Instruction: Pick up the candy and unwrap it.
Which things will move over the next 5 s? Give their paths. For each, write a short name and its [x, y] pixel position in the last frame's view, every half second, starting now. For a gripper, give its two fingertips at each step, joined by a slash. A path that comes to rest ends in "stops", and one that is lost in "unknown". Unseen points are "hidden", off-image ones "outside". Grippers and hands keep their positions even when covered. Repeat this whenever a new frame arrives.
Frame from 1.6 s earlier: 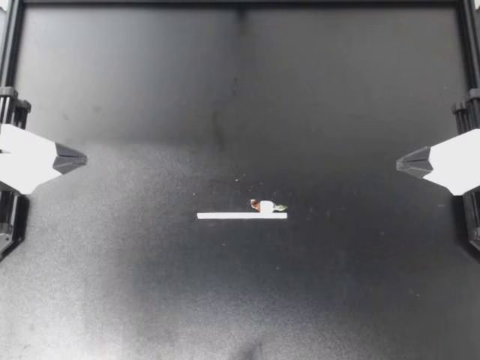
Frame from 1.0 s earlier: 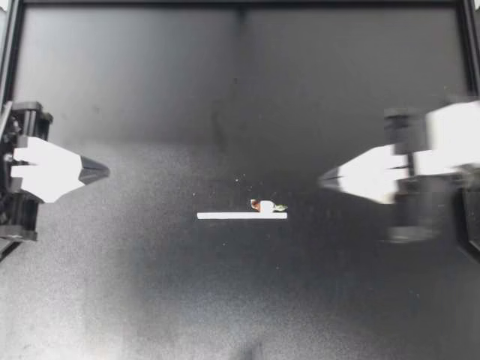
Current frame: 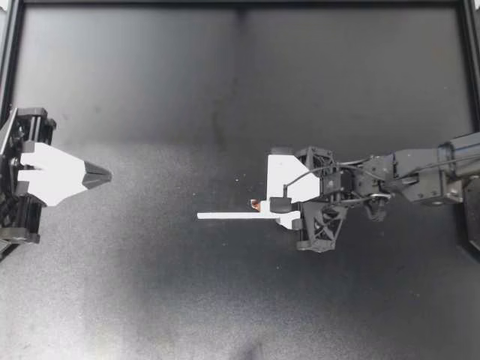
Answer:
wrapped candy: [268, 206] [267, 206] [258, 204] [237, 201] [228, 201] [226, 201] [227, 200] [228, 198] [231, 196] [233, 193] [235, 190]
robot's left gripper: [99, 176]/[99, 177] [99, 176]/[99, 177] [114, 180]/[113, 188] [163, 167]/[160, 210] [201, 171]/[198, 213] [202, 195]/[201, 203] [192, 198]/[192, 198] [204, 199]/[204, 199] [195, 196]/[195, 196] [197, 192]/[197, 192] [205, 191]/[205, 191]
robot's right gripper: [281, 223]/[282, 192] [283, 212]/[283, 199] [271, 199]/[271, 198] [253, 200]/[253, 198] [246, 197]/[246, 196] [245, 197]/[245, 196] [255, 199]/[255, 197] [245, 198]/[245, 197] [257, 195]/[257, 194] stops

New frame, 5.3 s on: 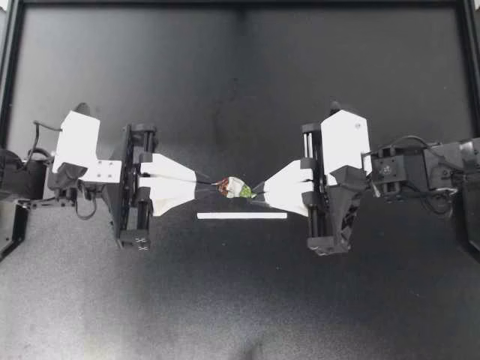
wrapped candy: [235, 188] [236, 180] [236, 185] [235, 189] [234, 194] [233, 197] [233, 197] [235, 197] [241, 201] [242, 190] [227, 201]
robot's left gripper: [205, 186]/[205, 186] [204, 188]/[204, 188] [204, 189]/[204, 189] [204, 191]/[204, 191] [204, 193]/[204, 193] [200, 192]/[200, 194] [200, 170]/[199, 209] [218, 170]/[219, 207] [217, 158]/[223, 191] [222, 169]/[222, 208] [227, 163]/[232, 199]
robot's right gripper: [257, 196]/[257, 193] [257, 209]/[258, 160] [255, 196]/[257, 147] [239, 208]/[241, 161] [239, 192]/[239, 182] [240, 187]/[240, 187] [241, 187]/[241, 187] [240, 188]/[240, 188] [247, 194]/[247, 194] [249, 183]/[249, 183] [250, 186]/[250, 186]

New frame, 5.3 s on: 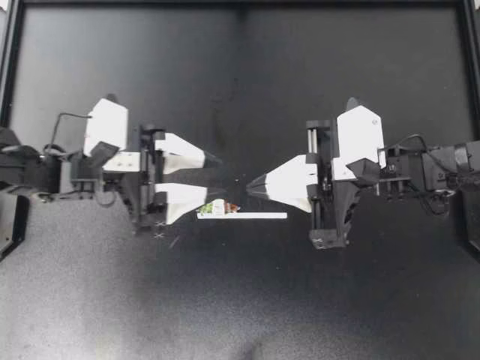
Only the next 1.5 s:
robot's left gripper: [212, 160]/[215, 197] [201, 158]/[202, 198] [191, 156]/[191, 181] [185, 152]/[185, 178]
robot's right gripper: [256, 187]/[256, 187] [265, 187]/[265, 187] [272, 178]/[272, 178] [272, 177]/[272, 177]

